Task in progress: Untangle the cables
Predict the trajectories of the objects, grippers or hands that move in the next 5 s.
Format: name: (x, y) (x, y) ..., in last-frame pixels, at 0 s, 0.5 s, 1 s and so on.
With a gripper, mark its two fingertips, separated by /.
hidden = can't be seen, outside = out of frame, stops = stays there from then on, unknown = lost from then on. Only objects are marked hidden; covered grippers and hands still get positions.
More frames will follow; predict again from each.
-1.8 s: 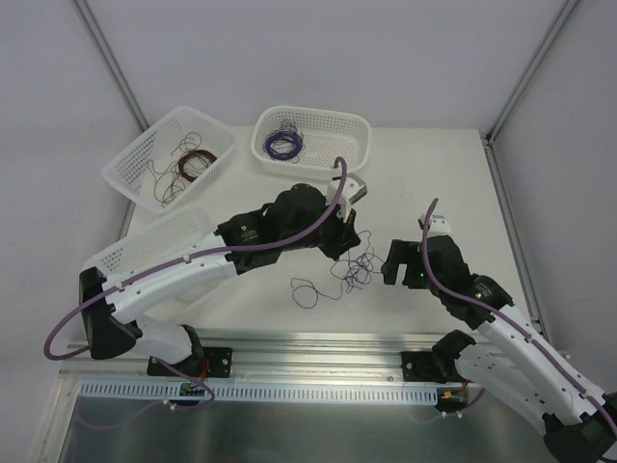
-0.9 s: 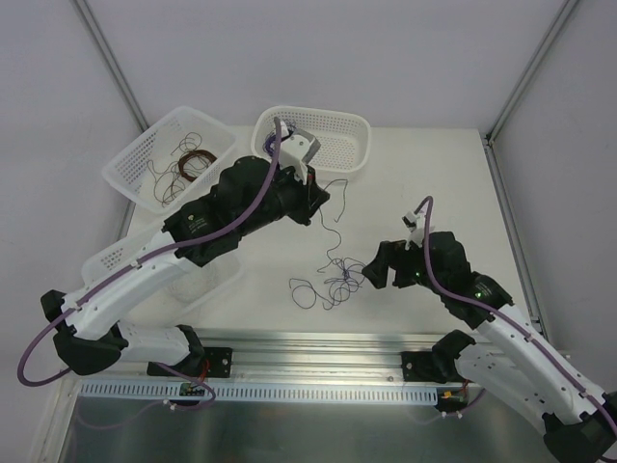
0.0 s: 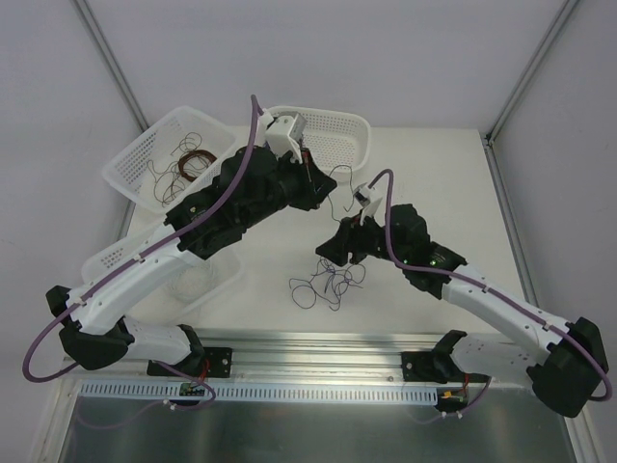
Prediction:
thin purple cable: (339, 230) (339, 232) (339, 237) (342, 241) (349, 242) (386, 233) (438, 220) (409, 208) (377, 171) (366, 115) (347, 133)
thin purple cable: (334, 275) (336, 272) (340, 268) (341, 266) (338, 263) (324, 262) (306, 262) (312, 265) (318, 265) stops
robot's left gripper: (335, 182)/(336, 182) (312, 186)/(323, 186) (286, 227)/(314, 237) (320, 252)/(338, 270) (333, 268)/(334, 269) (306, 260)/(306, 260) (283, 264)/(283, 264) (289, 269)/(290, 269) (294, 272)/(308, 276) (282, 267)/(308, 276) (282, 272)/(308, 280)
robot's right gripper: (317, 249)/(328, 242) (324, 249)/(324, 249) (337, 222)/(337, 222) (340, 225)/(340, 225) (344, 226)/(344, 226) (398, 191)/(398, 191) (461, 182)/(461, 182) (449, 182)/(449, 182) (388, 138)/(388, 138) (366, 64)/(366, 64) (335, 82)/(337, 81)

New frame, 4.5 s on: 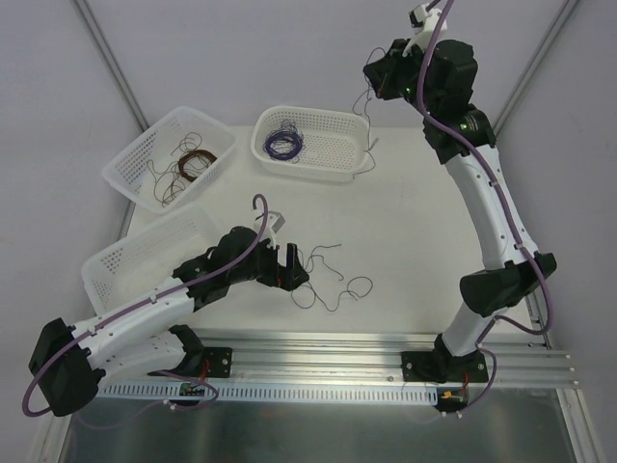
thin purple cable: (367, 114) (349, 131) (335, 146) stops
thin purple cable: (318, 260) (318, 260) (318, 260) (318, 260) (318, 260) (319, 239) (325, 185) (331, 130) (327, 129) (320, 153) (318, 154)
robot's left gripper: (282, 266)/(308, 276) (282, 272)/(308, 279) (280, 276)/(307, 281) (284, 263)/(312, 265) (288, 265)/(311, 262) (300, 264)/(302, 263) (308, 220)/(308, 220) (312, 120)/(313, 120) (303, 124)/(316, 121) (301, 158)/(330, 162) (331, 260)/(349, 289)
robot's right gripper: (367, 67)/(367, 67) (337, 74)/(338, 74) (328, 143)/(346, 146) (361, 158)/(390, 156) (398, 224)/(431, 222) (409, 246)/(443, 244) (412, 251)/(447, 247) (413, 253)/(448, 250) (410, 258)/(445, 256) (408, 259)/(442, 257) (407, 260)/(440, 258)

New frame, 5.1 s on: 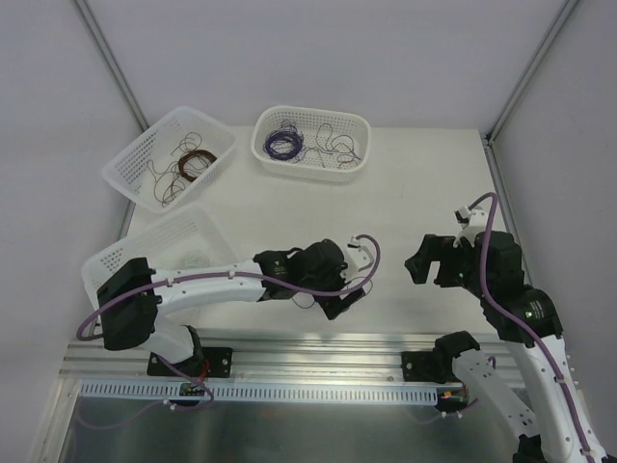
thin purple cable: (331, 293) (331, 293) (339, 284) (336, 200) (329, 103) (330, 97) (337, 148) stops
robot's left gripper: (330, 276)/(347, 306) (335, 294)/(342, 305) (336, 283)/(337, 284) (332, 186)/(333, 186) (319, 90)/(320, 90) (327, 86)/(328, 86) (328, 126)/(332, 126) (300, 146)/(327, 142) (255, 158)/(287, 155) (158, 229)/(196, 227) (115, 282)/(153, 273)
robot's right gripper: (408, 262)/(441, 260) (411, 265)/(445, 264) (412, 264)/(446, 264) (419, 262)/(454, 263) (416, 263)/(451, 263) (411, 262)/(445, 263) (410, 264)/(445, 264) (416, 264)/(452, 264) (434, 261)/(473, 262) (461, 265)/(504, 270) (488, 283)/(533, 294)

